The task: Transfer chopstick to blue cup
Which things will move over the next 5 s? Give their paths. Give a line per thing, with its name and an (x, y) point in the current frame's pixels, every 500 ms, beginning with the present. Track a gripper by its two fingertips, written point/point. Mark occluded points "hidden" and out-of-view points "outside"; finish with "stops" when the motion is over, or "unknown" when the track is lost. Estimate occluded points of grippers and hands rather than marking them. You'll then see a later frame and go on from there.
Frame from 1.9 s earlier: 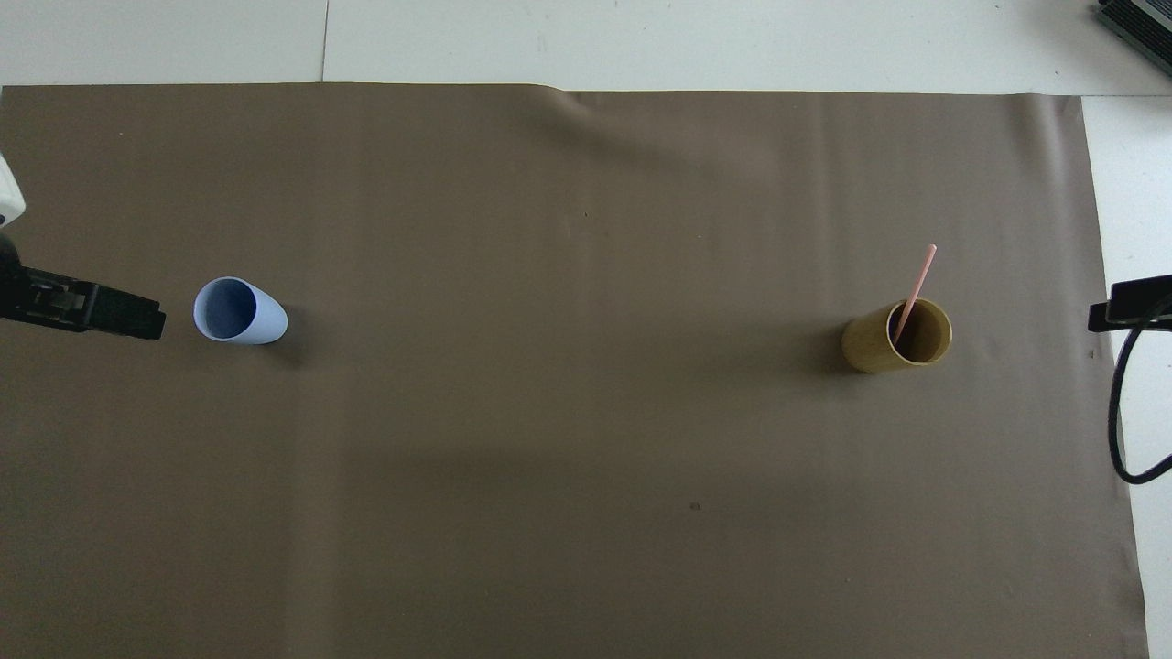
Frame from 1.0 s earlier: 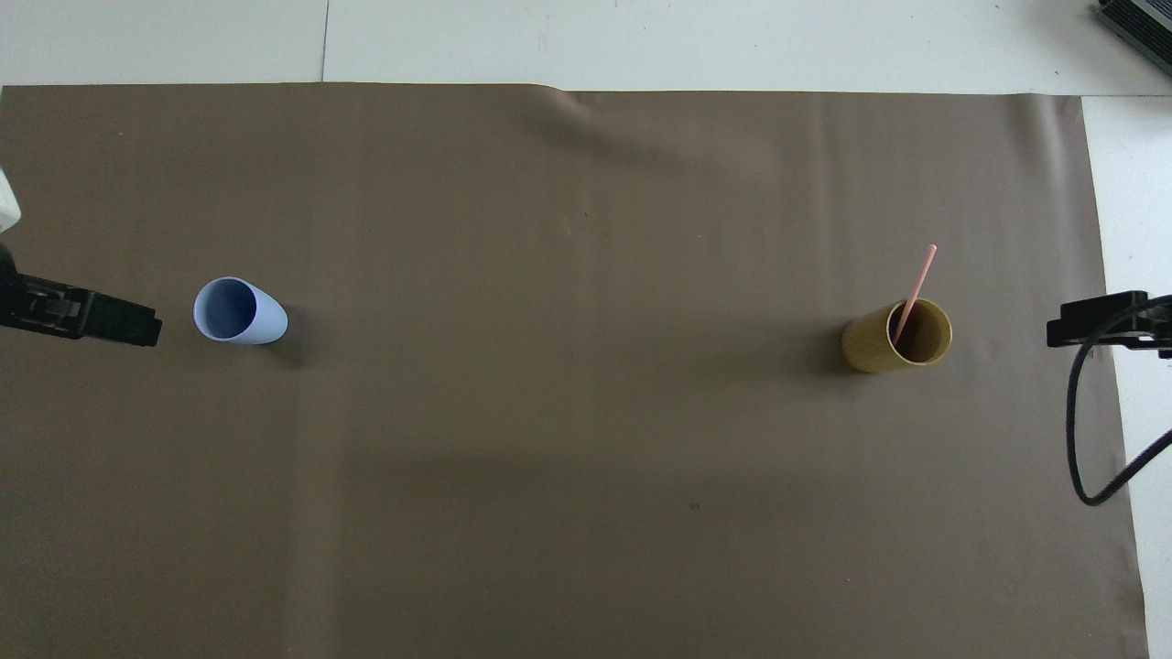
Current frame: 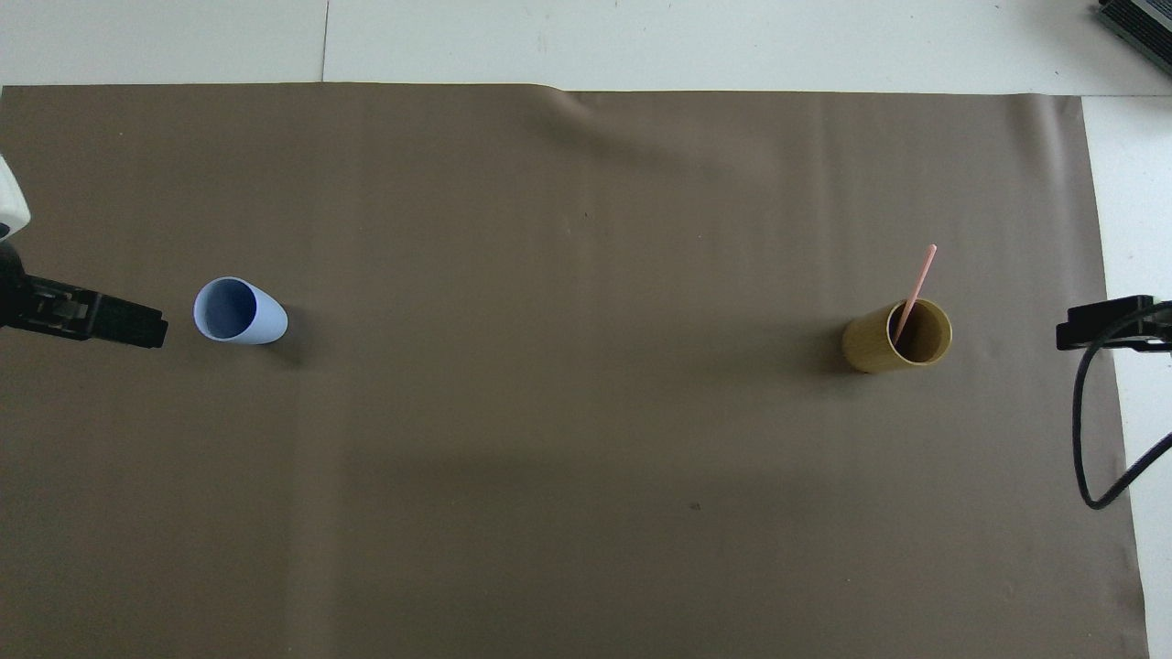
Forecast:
blue cup: (240, 311) (240, 311) (240, 311) (240, 311) (240, 311) (240, 311) (240, 311) (240, 311) (244, 309) (264, 310) (394, 326)
robot's left gripper: (140, 328)/(27, 307) (146, 331)/(34, 310) (145, 331)/(33, 310) (145, 331)/(33, 310) (143, 313)/(35, 296) (162, 294)/(72, 280) (185, 274)/(108, 262) (223, 303)/(167, 294) (207, 300)/(204, 299) (339, 308)/(336, 308) (482, 361)/(479, 361)
robot's right gripper: outside/(1066, 337) outside/(1066, 337) outside/(1067, 337) outside/(1066, 338) (1170, 347)/(1065, 338) (1170, 347)/(1065, 338) (1170, 347)/(1064, 338) (1170, 347)/(1064, 339) (1137, 331)/(1037, 323) (1050, 304)/(969, 323) (991, 279)/(926, 315)

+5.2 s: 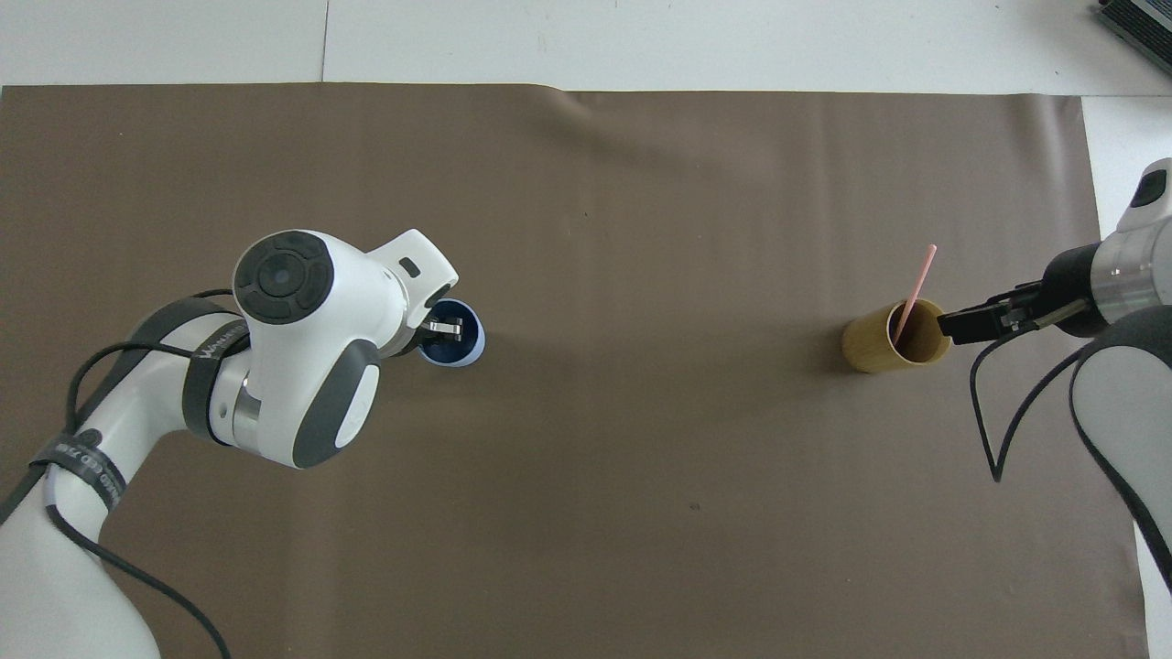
blue cup: (451, 333) (551, 395) stops
pink chopstick: (912, 300) (912, 300) (911, 301) (909, 302) (912, 302) (926, 302) (960, 297) (944, 287) (800, 300) (634, 332) (571, 337)
robot's left gripper: (509, 378)/(505, 378) (537, 382)/(497, 380) (498, 357)/(421, 358) (344, 325)/(256, 316) (155, 296)/(40, 282) (129, 344)/(10, 331) stops
robot's right gripper: (976, 267)/(913, 304) (948, 259)/(888, 294) (921, 271)/(894, 287) (913, 278)/(907, 281) (923, 277)/(918, 280) (950, 277)/(944, 280) (997, 269)/(991, 271) (932, 256)/(925, 258) (754, 277)/(746, 278) (643, 314)/(635, 315) (575, 310)/(566, 310)

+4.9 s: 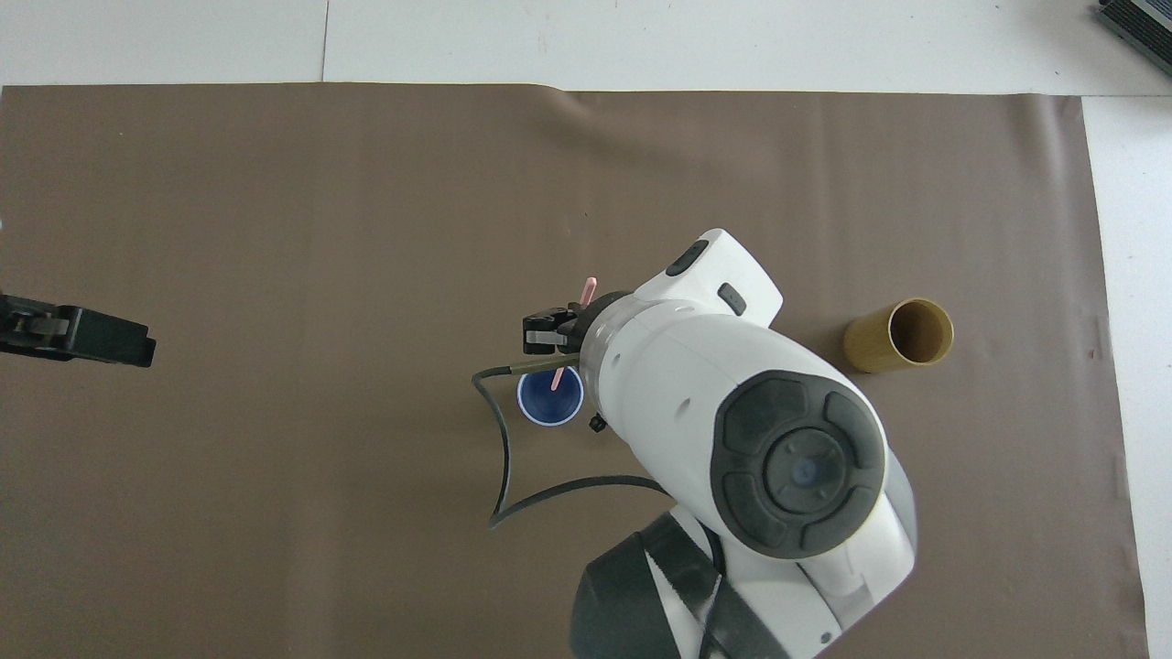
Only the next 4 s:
pink chopstick: (573, 335) (566, 341) (561, 345) (549, 356) stops
robot's right gripper: (586, 309)/(577, 310) (575, 313)/(567, 314) (570, 315)/(562, 315) (568, 338)/(540, 340) (650, 295)/(568, 290) (821, 257)/(728, 242) (974, 261)/(870, 250) (1143, 306)/(1032, 287) outside/(1086, 332)

